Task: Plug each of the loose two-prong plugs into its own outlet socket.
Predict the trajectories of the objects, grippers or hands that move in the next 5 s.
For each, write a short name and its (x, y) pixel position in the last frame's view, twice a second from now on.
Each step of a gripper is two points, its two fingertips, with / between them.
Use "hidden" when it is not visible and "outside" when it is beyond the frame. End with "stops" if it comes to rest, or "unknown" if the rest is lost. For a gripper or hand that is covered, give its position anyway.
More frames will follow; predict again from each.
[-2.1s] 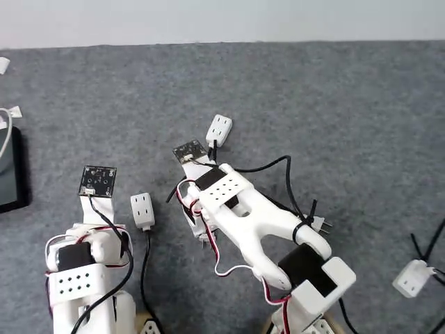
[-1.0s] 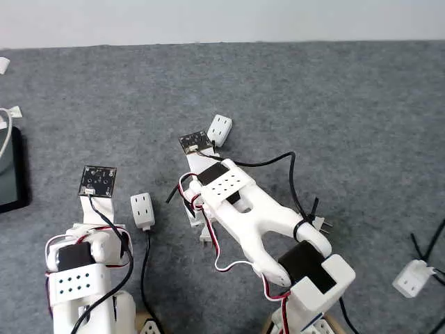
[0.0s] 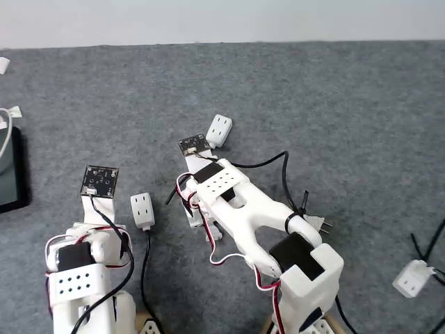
white two-prong plug with curved black cord: (211, 212) (210, 212) (205, 203) (186, 190) (176, 194) (175, 199) (176, 201) hidden hidden hidden hidden
left gripper: (107, 224)/(119, 225) (107, 224)/(119, 225) (112, 223)/(123, 224) (121, 220)/(133, 224) (130, 222)/(140, 228) (135, 224)/(145, 230) (135, 223)/(145, 229) (142, 229)/(152, 236) (147, 232)/(156, 240) (116, 229)/(126, 232) (76, 224)/(87, 221)
right gripper: (204, 223)/(218, 219) (205, 223)/(216, 219) (202, 215)/(212, 211) (185, 204)/(195, 199) (175, 208)/(185, 202) (174, 213)/(183, 207) (175, 215)/(185, 208) (176, 216)/(186, 209) (177, 217)/(187, 210) (168, 205)/(178, 199) (152, 188)/(162, 184)

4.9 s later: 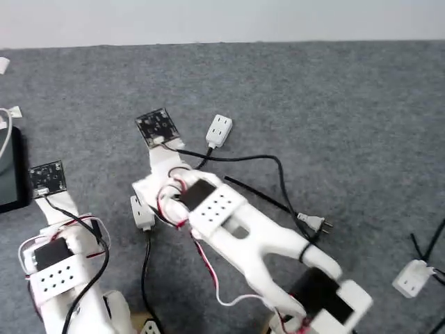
white two-prong plug with curved black cord: hidden hidden hidden hidden hidden hidden hidden hidden hidden (141, 179) (157, 167)
white outlet socket with black cord: (145, 228) (145, 228) (145, 228) (145, 228) (145, 228) (145, 228) (146, 230) (147, 231) (146, 232) (146, 232) (160, 224)
left gripper: (76, 224)/(88, 221) (72, 223)/(83, 221) (72, 223)/(83, 220) (73, 222)/(85, 219) (75, 221)/(86, 219) (77, 221)/(88, 219) (77, 221)/(89, 219) (78, 221)/(89, 219) (69, 224)/(80, 221) (57, 228)/(68, 223) (52, 230)/(63, 223)
right gripper: (154, 189)/(164, 184) (144, 188)/(154, 184) (142, 187)/(152, 183) (143, 187)/(153, 183) (143, 187)/(155, 183) (144, 186)/(156, 182) (141, 196)/(154, 189) (138, 205)/(153, 196) (137, 214)/(153, 205) (135, 222)/(154, 214) (150, 214)/(169, 206)

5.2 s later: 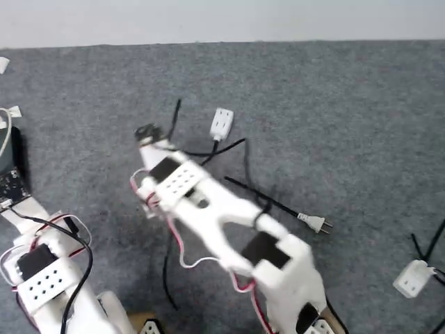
white two-prong plug with curved black cord: (168, 159) (252, 132) (432, 202) hidden (389, 200) stops
white outlet socket with black cord: (169, 218) (243, 198) (396, 247) hidden (382, 241) stops
white outlet socket with black cord: (216, 138) (218, 138) (218, 138) (218, 138) (218, 138) (218, 138) (218, 138) (218, 138) (218, 138) (218, 138) (213, 147)
left gripper: (52, 230)/(63, 223) (58, 225)/(69, 221) (68, 222)/(79, 219) (77, 221)/(88, 219) (81, 210)/(94, 209) (87, 175)/(102, 174) (143, 141)/(161, 142) (195, 136)/(216, 138) (207, 134)/(231, 136) (209, 125)/(232, 127) (206, 127)/(225, 129)
right gripper: (160, 206)/(179, 198) (235, 184)/(254, 177) (394, 221)/(412, 226) (426, 235)/(442, 251) (380, 225)/(401, 232) (332, 227)/(352, 228) (327, 228)/(346, 228) (325, 229)/(343, 228) stops

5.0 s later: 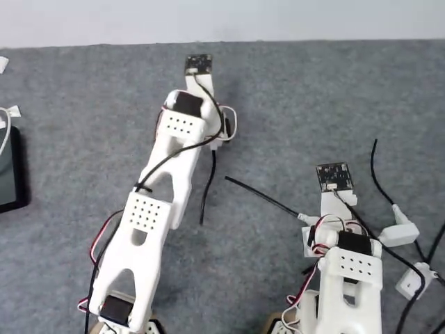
white outlet socket with black cord: (213, 147) (203, 174) (193, 202) (190, 230) (189, 238) stops
white two-prong plug with straight black cord: (294, 213) (294, 213) (294, 213) (294, 213) (294, 213) (294, 213) (294, 213) (294, 213) (294, 213) (294, 216) (290, 204)
left gripper: (206, 127)/(225, 129) (195, 156)/(215, 158) (184, 185)/(204, 186) (181, 212)/(202, 213) (177, 219)/(200, 221) (161, 210)/(184, 212) (135, 214)/(152, 216) (122, 228)/(136, 230) stops
right gripper: (324, 229)/(341, 227) (324, 229)/(341, 227) (324, 229)/(341, 227) (324, 229)/(341, 227) (324, 229)/(341, 227) (324, 229)/(341, 227) (324, 228)/(341, 226) (324, 225)/(341, 223) (305, 219)/(321, 210) (301, 227)/(314, 215) (295, 217)/(307, 207)

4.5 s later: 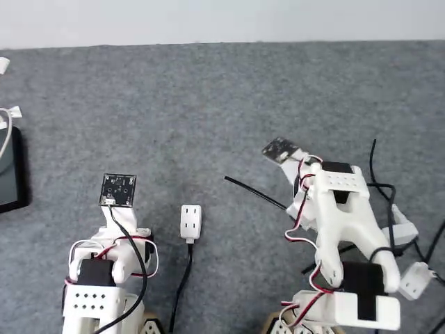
white two-prong plug with straight black cord: (294, 216) (290, 204) (287, 192) (276, 182) (268, 189) (266, 188) (265, 189) (265, 189) (267, 189) (266, 188) hidden
left gripper: (122, 230)/(136, 232) (121, 230)/(134, 231) (120, 229)/(133, 230) (119, 229)/(132, 230) (119, 229)/(132, 230) (119, 229)/(132, 230) (119, 229)/(133, 230) (120, 229)/(133, 230) (119, 229)/(133, 231) (123, 232)/(135, 234) (132, 235)/(144, 240)
right gripper: (301, 227)/(314, 215) (295, 217)/(307, 207) (289, 207)/(300, 199) (276, 197)/(286, 194) (264, 200)/(275, 200) (261, 199)/(272, 198) (260, 199)/(272, 199) (260, 199)/(272, 200) (261, 199)/(272, 199) (249, 203)/(259, 201) (218, 216)/(227, 211)

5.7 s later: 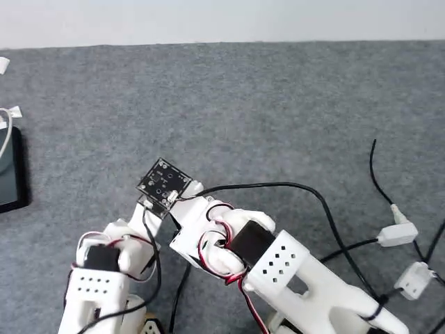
white outlet socket with black cord: (189, 239) (189, 239) (190, 238) (190, 238) (189, 238) (189, 238) (191, 237) (191, 243) (193, 245) (197, 244) (209, 237)
white two-prong plug with straight black cord: hidden hidden hidden (196, 193) (195, 192) (195, 192) (196, 193) (188, 204) (188, 208) (190, 207) (194, 198)
left gripper: (145, 240)/(155, 248) (138, 240)/(149, 246) (131, 240)/(143, 245) (126, 240)/(138, 244) stops
right gripper: (175, 234)/(183, 225) (180, 224)/(190, 217) (186, 215)/(196, 210) (190, 207)/(201, 203) (189, 207)/(200, 202) (190, 206)/(201, 202) (190, 208)/(201, 204) (183, 222)/(196, 214) (182, 232)/(199, 221) (184, 236)/(203, 224) (193, 228)/(211, 217)

